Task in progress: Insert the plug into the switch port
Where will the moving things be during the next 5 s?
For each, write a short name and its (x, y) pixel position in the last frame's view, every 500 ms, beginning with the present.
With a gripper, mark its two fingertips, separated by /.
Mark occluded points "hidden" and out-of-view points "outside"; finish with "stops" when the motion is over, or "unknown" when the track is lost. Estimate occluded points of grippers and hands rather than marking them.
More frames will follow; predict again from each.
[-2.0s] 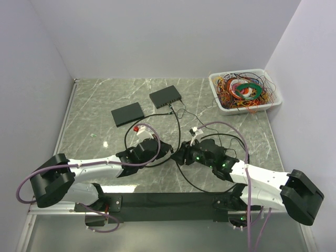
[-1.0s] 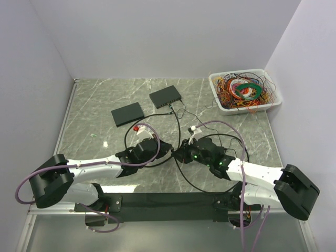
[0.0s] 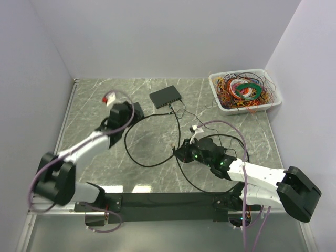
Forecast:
flat black network switch: (128, 114) (128, 114) (128, 116) (138, 127) (150, 136) (150, 136) (150, 136) (150, 136) (150, 136) (144, 136) (136, 137)
black network cable with plugs: (214, 166) (214, 166) (216, 166) (219, 166) (218, 166) (210, 169) (207, 165) (212, 158) (207, 155) (201, 156) (197, 158)
black network cable with plugs: (154, 137) (154, 137) (154, 137) (168, 140) (182, 143) (182, 143) (184, 142) (193, 134) (185, 134) (181, 137) (175, 142)
robot's left gripper: (133, 117)/(139, 112) (138, 93)/(140, 92) (120, 105)/(121, 105) (123, 127)/(123, 127) (131, 132)/(132, 132) (122, 129)/(124, 128) (121, 134)/(123, 133) (122, 135)/(124, 134) (125, 134)/(126, 133) (132, 126)/(133, 126) (134, 124)/(135, 124)
robot's right gripper: (174, 152)/(175, 152) (175, 156)/(175, 156) (175, 155)/(176, 155) (179, 155)/(179, 155) (179, 157)/(180, 156) (158, 174)/(159, 174) (159, 160)/(160, 160) (179, 139)/(180, 139) (168, 135)/(169, 135) (158, 140)/(159, 140) (145, 153)/(146, 152)

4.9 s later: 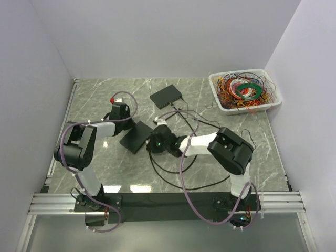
robot's left gripper: (134, 124)/(135, 124) (132, 127)/(133, 126) (130, 132)/(136, 129) (128, 128)/(133, 124) (132, 131)/(136, 128) (133, 130)/(137, 128) (134, 130)/(138, 128) (135, 130)/(139, 128) stops
robot's right gripper: (147, 149)/(148, 149) (149, 156)/(150, 156) (147, 156)/(148, 155) (148, 159)/(149, 158) (148, 157)/(148, 157) (147, 156)/(148, 155) (147, 156)/(148, 155) (146, 156)/(147, 156) (146, 154)/(147, 154) stops

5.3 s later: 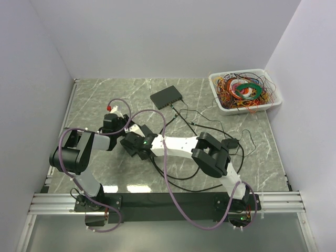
flat black network switch: (136, 140) (136, 134) (134, 128) (129, 125) (128, 122) (132, 113) (134, 110) stops
black network cable with plugs: (198, 160) (196, 156) (192, 151) (190, 148) (190, 146) (188, 144) stops
robot's left gripper: (137, 128)/(140, 127) (139, 124)/(142, 123) (141, 125)/(144, 123) (119, 119)/(127, 114) (110, 120)/(122, 113) (112, 117)/(123, 110) (110, 128)/(121, 121) (96, 129)/(107, 121) (83, 144)/(93, 134) (94, 125)/(104, 120) (92, 126)/(108, 121)
robot's right gripper: (147, 152)/(148, 152) (141, 145)/(142, 145) (140, 140)/(141, 140) (127, 132)/(128, 132) (129, 130)/(130, 130) (143, 127)/(144, 126) (135, 121)/(145, 119) (133, 123)/(148, 116) (193, 135)/(209, 131) (212, 134)/(228, 136) (210, 135)/(227, 137)

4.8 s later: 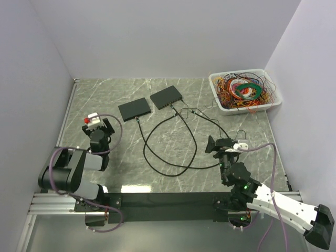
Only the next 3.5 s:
robot's right gripper: (210, 136)/(227, 137) (216, 133)/(235, 136) (231, 131)/(248, 139) (229, 122)/(246, 128) (228, 119)/(244, 124) stops

